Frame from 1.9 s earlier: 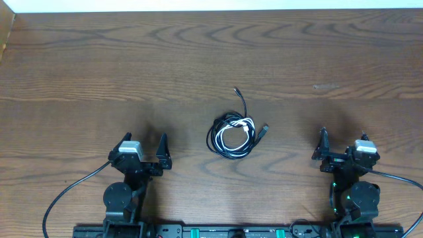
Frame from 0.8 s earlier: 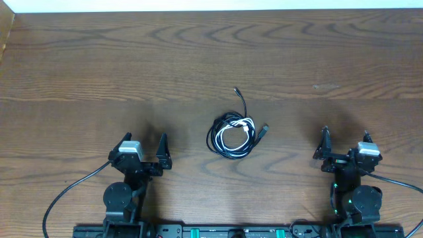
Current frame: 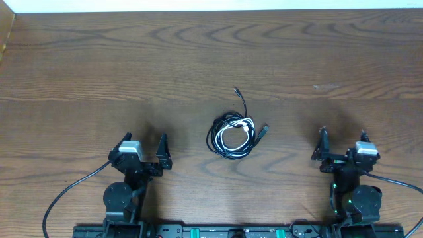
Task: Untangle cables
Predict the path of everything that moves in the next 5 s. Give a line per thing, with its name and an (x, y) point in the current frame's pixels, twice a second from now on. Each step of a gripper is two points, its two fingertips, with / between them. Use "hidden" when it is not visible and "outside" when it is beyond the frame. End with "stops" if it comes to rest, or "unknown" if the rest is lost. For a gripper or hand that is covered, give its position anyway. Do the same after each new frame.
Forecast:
robot's left gripper: (132, 134)/(165, 135) (132, 125)/(166, 129) (133, 81)/(171, 85) (189, 107)/(216, 114) (197, 94)/(222, 113) (208, 89)/(223, 111) (213, 107)/(222, 129) (221, 117)/(221, 118) (220, 108)/(224, 121) (223, 106)/(228, 122) (224, 119)/(225, 120)
robot's right gripper: (322, 131)/(360, 134) (322, 127)/(364, 123) (319, 103)/(361, 102) (310, 110)/(349, 109) (311, 113)/(350, 107) (304, 119)/(342, 110) (296, 114)/(333, 104) (294, 112)/(330, 102) (294, 112)/(330, 101) (295, 115)/(331, 105) (295, 118)/(331, 108)

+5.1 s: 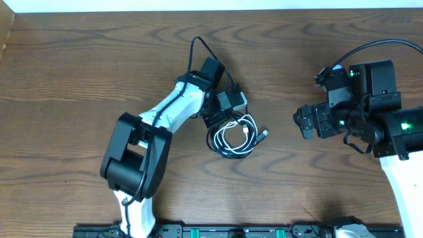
black cable: (233, 132) (234, 107) (251, 108) (254, 103) (244, 109) (224, 80) (223, 67) (222, 53) (223, 57) stops
white cable: (237, 134) (238, 108) (254, 113) (259, 114) (252, 112) (233, 78) (231, 69) (227, 65) (227, 72) stops
robot's left gripper: (223, 119)/(223, 120) (220, 87)/(220, 88) (246, 93)/(246, 94) (251, 97)/(251, 99) (246, 97)/(246, 98) (219, 54)/(220, 55) (215, 44)/(216, 45) (202, 31)/(203, 32) (205, 36)/(206, 37) stops
robot's right gripper: (295, 117)/(331, 107) (292, 110)/(328, 99) (269, 101)/(297, 91) (264, 90)/(264, 90) (269, 94)/(295, 86) (258, 101)/(290, 89) (244, 82)/(276, 69) (233, 75)/(263, 61) (231, 73)/(263, 57) (228, 68)/(260, 51) (225, 69)/(254, 54)

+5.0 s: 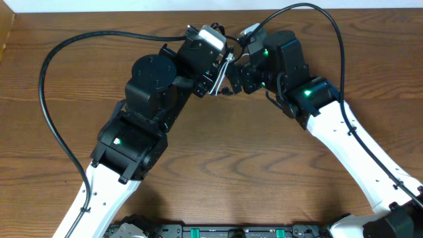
white cable: (225, 71) (224, 71) (223, 69) (223, 69) (223, 73) (223, 77) (222, 77) (222, 79) (222, 81) stops
robot's right gripper: (225, 68)/(253, 54) (239, 60)/(239, 60) (226, 67)/(255, 52) (229, 51)/(249, 40) (245, 49)/(245, 49) (251, 55)/(286, 44) (235, 46)/(267, 39) (232, 47)/(263, 40) (232, 53)/(260, 47) (234, 53)/(257, 48) (233, 59)/(253, 54)

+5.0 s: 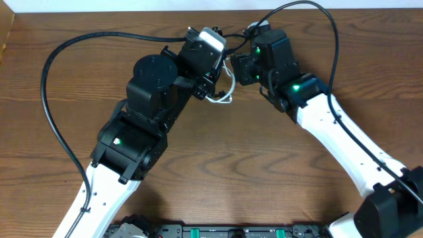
black cable: (221, 58) (221, 59) (234, 73) (247, 87) (171, 70) (202, 77) (200, 76) (197, 76) (197, 76) (194, 75) (213, 71)
white cable: (223, 83) (221, 89) (240, 99) (259, 109) hidden (187, 81) (183, 81) (183, 81) (183, 81) (182, 80) (202, 81)
robot's left gripper: (207, 40)/(208, 41) (207, 40)/(208, 41) (197, 50)/(198, 51) (251, 55)/(253, 56) (183, 53)/(184, 54) (218, 41)/(219, 42) (146, 32)/(172, 40) (115, 57)/(139, 58) (121, 63)/(145, 64) (124, 63)/(148, 64) (131, 65)/(143, 66)
robot's right gripper: (233, 59)/(253, 54) (230, 68)/(255, 62) (239, 69)/(274, 60) (260, 69)/(299, 59) (269, 68)/(310, 58) (266, 71)/(306, 61) (241, 100)/(270, 85) (223, 101)/(244, 81) (216, 93)/(237, 73) (214, 83)/(223, 76) (230, 45)/(230, 45)

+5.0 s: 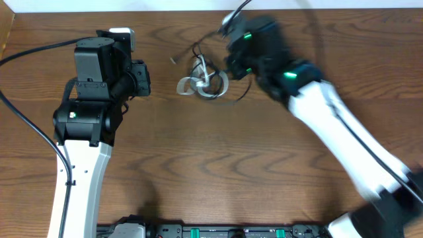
black cable: (213, 71) (259, 75) (236, 79) (237, 81) (228, 92) (219, 102) (209, 100) (204, 98) (199, 96) (194, 96) (191, 96)
white cable: (202, 81) (250, 88) (228, 95) (232, 98) (226, 110) (220, 122) (204, 125) (198, 126) (193, 127) (192, 133) (190, 130)
robot's left gripper: (131, 65)/(143, 66) (165, 75)/(167, 76) (218, 93)/(219, 94) (225, 93)/(236, 101) (228, 95)/(229, 96) (208, 79)/(209, 80) (204, 74)/(206, 75) (209, 75)/(210, 76) (202, 69)/(203, 70) (184, 66)/(186, 67) (185, 67)/(186, 68)
robot's right gripper: (230, 45)/(230, 45) (253, 28)/(253, 28) (236, 34)/(236, 34) (236, 35)/(236, 35) (235, 39)/(241, 35) (261, 41)/(261, 41) (234, 71)/(248, 61) (213, 86)/(231, 70) (216, 85)/(234, 68) (203, 84)/(224, 63) (201, 72)/(201, 72)

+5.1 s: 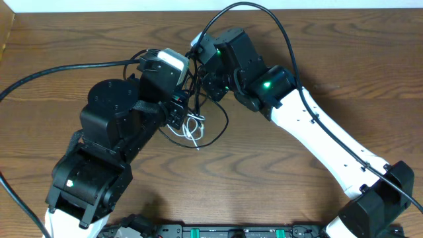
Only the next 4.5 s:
black cable: (190, 96) (237, 79) (279, 66) (297, 78) (287, 78) (277, 78) (261, 72) (243, 64) (209, 56) (189, 77)
white cable: (189, 128) (229, 104) (274, 95) (293, 106) (284, 103) (270, 104) (253, 91) (236, 75) (273, 74) (365, 62)
robot's left gripper: (185, 68)/(186, 70) (181, 71)/(194, 79) (194, 73)/(202, 78) (205, 74)/(212, 79) (228, 64)/(253, 92) (245, 62)/(263, 91) (255, 72)/(255, 73) (197, 49)/(198, 50) (69, 47)/(71, 47) (23, 60)/(24, 59)
robot's right gripper: (203, 70)/(203, 70) (267, 49)/(267, 49) (326, 19)/(326, 19) (337, 16)/(337, 16) (326, 18)/(326, 18) (312, 22)/(312, 22) (310, 26)/(310, 26) (311, 27)/(311, 27) (372, 22)/(372, 22) outside

